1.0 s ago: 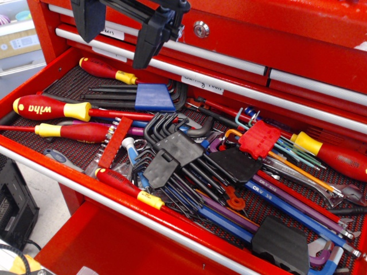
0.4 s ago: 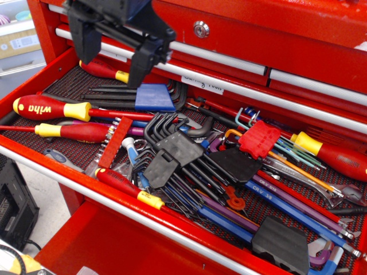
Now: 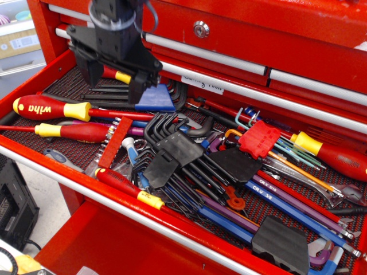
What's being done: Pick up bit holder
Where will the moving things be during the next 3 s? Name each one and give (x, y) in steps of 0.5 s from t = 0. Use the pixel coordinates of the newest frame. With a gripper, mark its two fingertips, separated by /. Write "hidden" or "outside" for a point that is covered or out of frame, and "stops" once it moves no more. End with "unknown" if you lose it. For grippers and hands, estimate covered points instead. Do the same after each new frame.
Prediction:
red bit holder: (114, 143) (114, 143) (114, 143) (114, 142) (116, 141) (103, 143) (87, 103)
large red and yellow Wiha screwdriver: (72, 111) (72, 111) (72, 111) (72, 110) (73, 104) (69, 108) (69, 108)
medium red and yellow screwdriver: (66, 132) (66, 132) (66, 132) (67, 131) (71, 128) (64, 138) (64, 140)
purple hex key: (103, 128) (103, 128) (103, 128) (104, 126) (106, 119) (103, 123) (103, 124)
black robot gripper: (93, 85)/(134, 103) (96, 107)/(134, 118) (98, 119)/(131, 129) (102, 124)/(132, 137) (109, 122)/(133, 132) (110, 128)/(120, 131) (97, 87)/(108, 92)

